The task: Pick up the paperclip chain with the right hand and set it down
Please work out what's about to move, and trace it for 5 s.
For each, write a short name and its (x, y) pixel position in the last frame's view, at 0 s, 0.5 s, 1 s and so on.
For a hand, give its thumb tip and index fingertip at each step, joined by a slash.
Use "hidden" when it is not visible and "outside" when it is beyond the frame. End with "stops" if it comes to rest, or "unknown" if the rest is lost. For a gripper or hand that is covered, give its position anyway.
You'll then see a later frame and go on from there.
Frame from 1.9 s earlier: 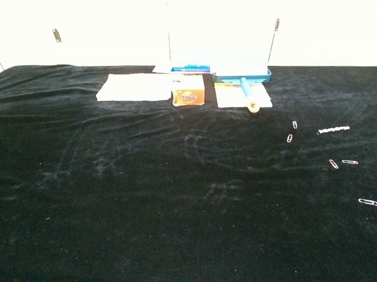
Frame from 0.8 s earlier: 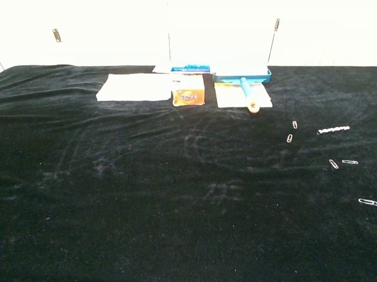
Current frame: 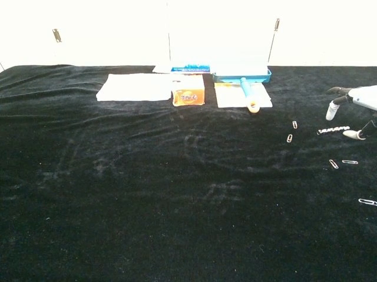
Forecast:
silver beaded chain: (333, 130) (333, 130) (333, 130) (335, 131) (337, 131) (342, 132) (341, 120) (336, 111) (322, 111) (316, 115) (312, 117)
five-fingered robot hand: (343, 133)/(329, 119) (343, 133)/(333, 124) (344, 133)/(335, 126) (344, 133)/(340, 128) (344, 133)/(342, 129) (349, 133)/(347, 129) (348, 120)/(346, 116) (343, 110)/(342, 106) (329, 110)/(327, 106) (322, 114)/(320, 110) (318, 116)/(317, 111)

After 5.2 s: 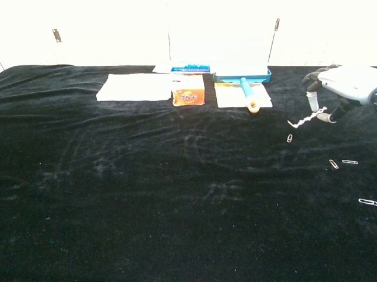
silver beaded chain: (311, 117) (309, 126) (322, 121) (350, 140) (357, 146) (365, 144) (368, 151) (363, 151) (358, 149) (360, 139) (351, 119)
metal paperclip: (291, 124) (290, 133) (300, 128) (326, 148) (332, 153) (341, 150) (345, 156) (339, 156) (333, 154) (335, 144) (327, 123)
metal paperclip: (289, 138) (294, 136) (304, 132) (331, 152) (337, 158) (346, 155) (351, 161) (345, 161) (339, 160) (341, 149) (331, 128)
metal paperclip: (333, 164) (333, 164) (333, 164) (334, 165) (339, 161) (348, 158) (352, 164) (347, 164) (342, 163) (343, 152) (332, 130)
metal paperclip: (350, 162) (350, 162) (350, 162) (350, 162) (350, 162) (350, 162) (350, 163) (348, 163) (344, 159) (347, 148) (338, 127)
five-fingered robot hand: (317, 116)/(315, 112) (316, 124)/(314, 120) (329, 120)/(327, 115) (358, 138)/(355, 133) (365, 144)/(362, 139) (374, 142)/(372, 136) (376, 148)/(376, 143) (372, 149)/(369, 144) (366, 148)/(363, 143) (369, 138)/(367, 132) (360, 118)/(359, 113)

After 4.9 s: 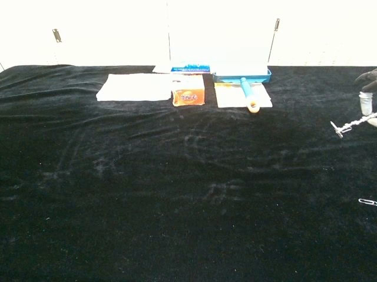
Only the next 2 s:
silver beaded chain: (358, 122) (324, 108) (322, 119) (326, 140) (326, 140)
metal paperclip: (334, 126) (300, 110) (298, 122) (310, 139) (310, 139)
metal paperclip: (338, 131) (303, 116) (302, 127) (312, 144) (312, 144)
metal paperclip: (339, 133) (303, 119) (302, 130) (314, 147) (314, 147)
metal paperclip: (345, 130) (309, 116) (307, 127) (316, 143) (316, 143)
five-fingered robot hand: (368, 120)/(366, 115) (330, 108)/(330, 103) (328, 119)/(328, 114) (339, 125)/(317, 83) outside

